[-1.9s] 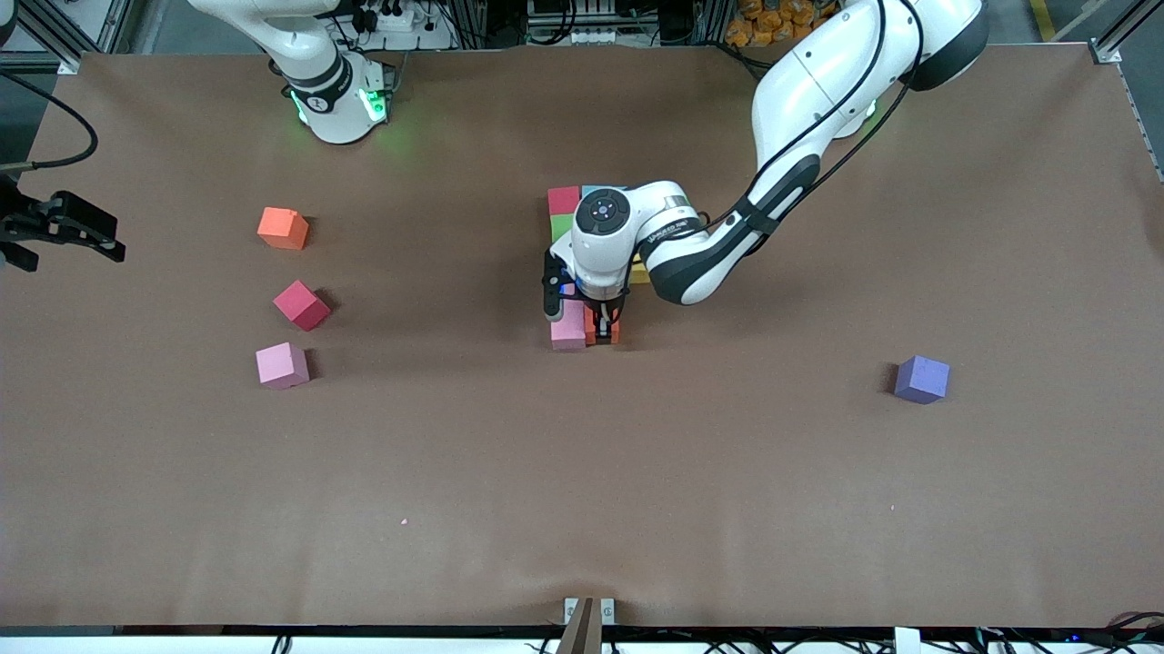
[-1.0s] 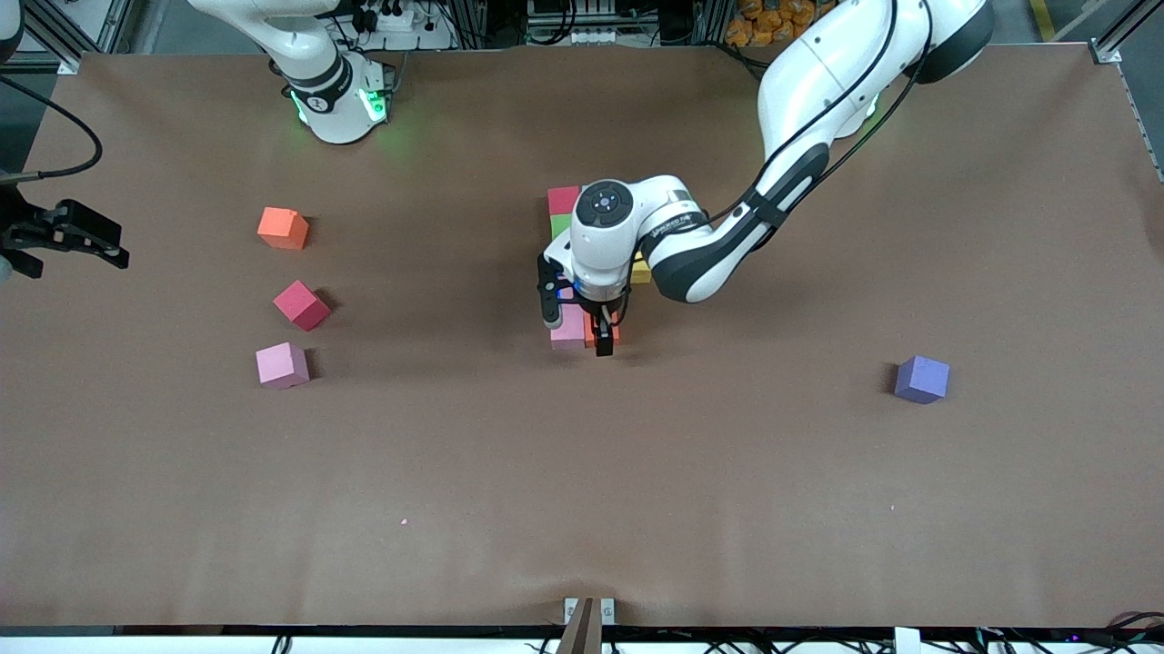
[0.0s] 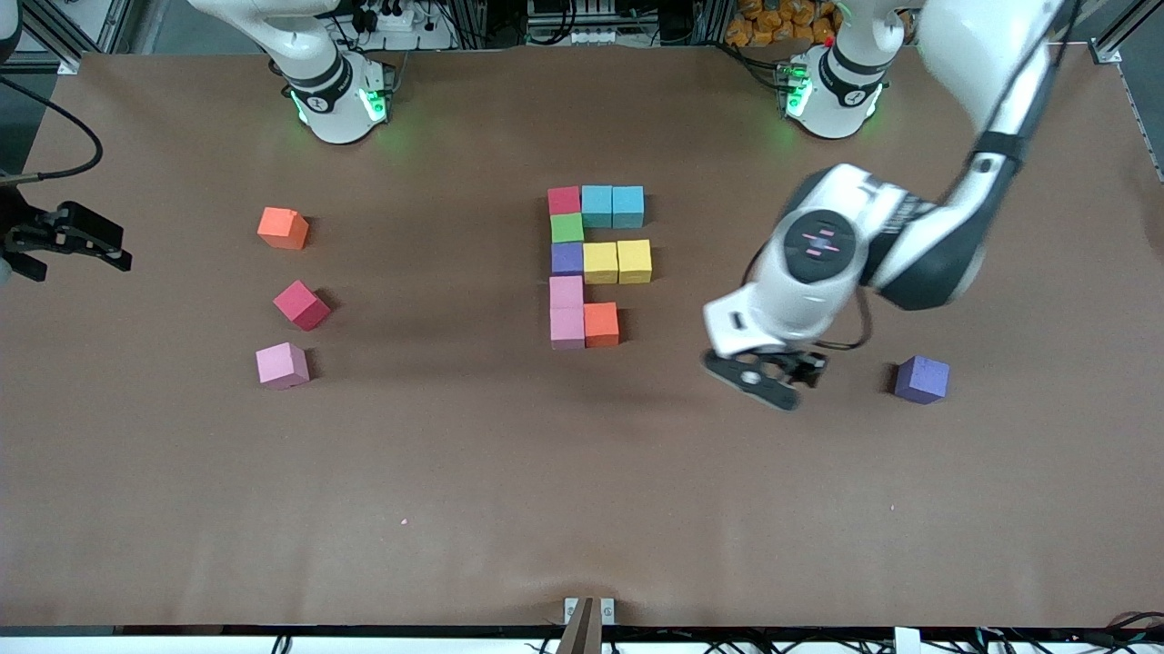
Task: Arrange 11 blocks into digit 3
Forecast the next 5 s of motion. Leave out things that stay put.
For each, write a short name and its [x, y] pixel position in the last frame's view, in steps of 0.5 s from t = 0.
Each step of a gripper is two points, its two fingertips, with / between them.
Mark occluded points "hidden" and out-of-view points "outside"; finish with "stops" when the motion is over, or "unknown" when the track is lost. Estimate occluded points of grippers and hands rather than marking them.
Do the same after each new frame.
purple block: [922, 380] hidden hidden hidden [922, 380] [922, 380] [922, 380] [922, 380] [922, 380] [919, 382] [883, 387]
robot's left gripper: [729, 351]/[783, 379] [865, 360]/[929, 372] [925, 347]/[983, 347] [936, 336]/[992, 334] [932, 346]/[984, 343] [916, 353]/[970, 355] [909, 359]/[963, 364] [900, 365]/[952, 374] [901, 368]/[949, 377] [908, 371]/[940, 379] [879, 377]/[907, 391]
robot's right gripper: [50, 273]/[128, 264] [64, 287]/[139, 277] [70, 294]/[144, 284] [74, 304]/[148, 294] [76, 305]/[149, 295] [80, 307]/[152, 297] stops

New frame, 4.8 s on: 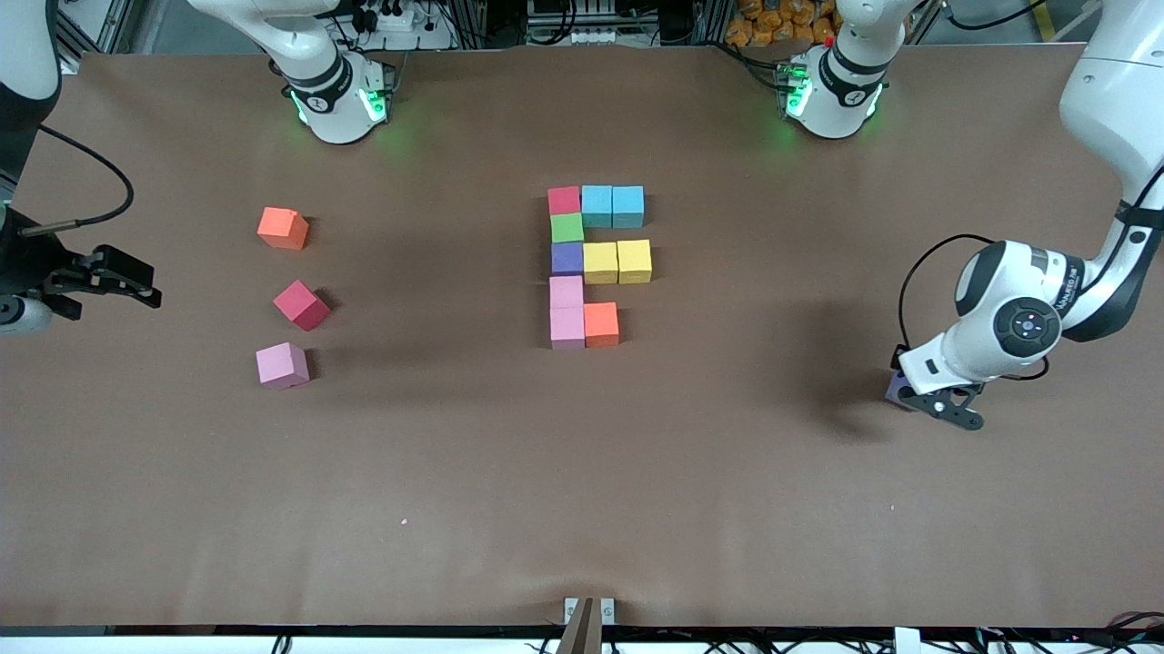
purple block: [913, 387] [826, 388] [743, 371] [681, 346] [651, 331] [643, 324] stops
robot's left gripper: [903, 375]/[932, 387] [819, 372]/[844, 390] [743, 352]/[758, 377] [686, 331]/[692, 357] [659, 318]/[662, 344] [648, 309]/[652, 334] [646, 308]/[649, 333] [644, 311]/[648, 336] [641, 312]/[644, 336] [638, 304]/[645, 346] [633, 298]/[646, 341]

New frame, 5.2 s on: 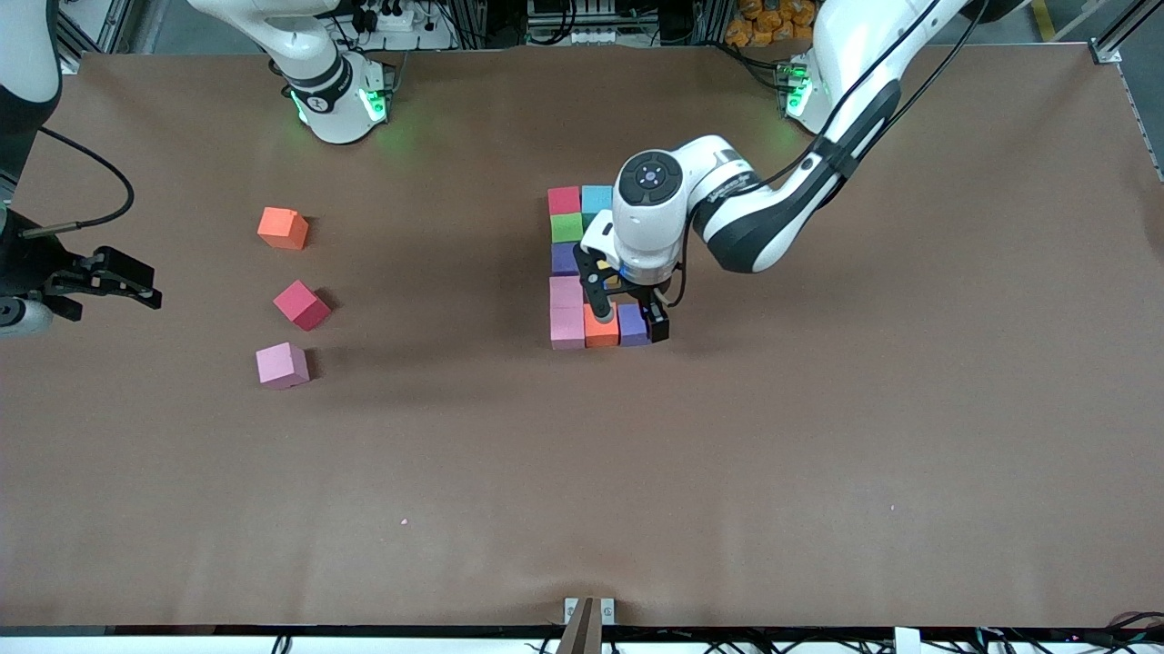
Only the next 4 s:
robot's left gripper: [634, 290]/[651, 334] [640, 294]/[669, 339] [696, 318]/[749, 350] [834, 319]/[906, 333] [916, 311]/[993, 312] [975, 275]/[1050, 269] [977, 240]/[1054, 235] [968, 240]/[1046, 235] [940, 250]/[1015, 248]

